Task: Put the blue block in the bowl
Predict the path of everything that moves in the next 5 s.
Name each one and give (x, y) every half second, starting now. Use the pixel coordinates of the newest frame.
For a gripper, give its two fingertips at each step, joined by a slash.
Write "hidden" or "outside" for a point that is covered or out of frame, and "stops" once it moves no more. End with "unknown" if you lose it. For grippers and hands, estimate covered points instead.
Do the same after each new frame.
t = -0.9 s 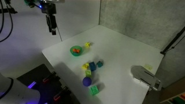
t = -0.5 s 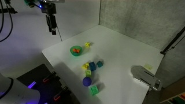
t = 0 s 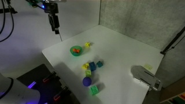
gripper: (57, 34)/(54, 32) (65, 34)/(62, 30) (75, 36)/(72, 31) (84, 40)/(82, 35) (86, 49)/(83, 44) (88, 55)/(85, 49) (90, 57)/(87, 52) (92, 60)/(89, 54) (93, 65)/(91, 59) (92, 68)/(90, 62) (93, 69)/(91, 63)

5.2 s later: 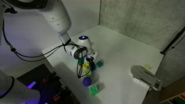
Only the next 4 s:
dark blue block: (92, 66) (94, 63) (91, 53) (84, 47) (78, 47) (77, 49) (77, 51) stops
gripper: (93, 69)/(92, 64) (95, 65)/(94, 62) (92, 55)/(90, 52) (85, 48)/(83, 46) (79, 48)/(77, 46) (79, 50)/(76, 47) (82, 49)/(79, 45) (86, 46)/(82, 42) (86, 47)/(82, 42)

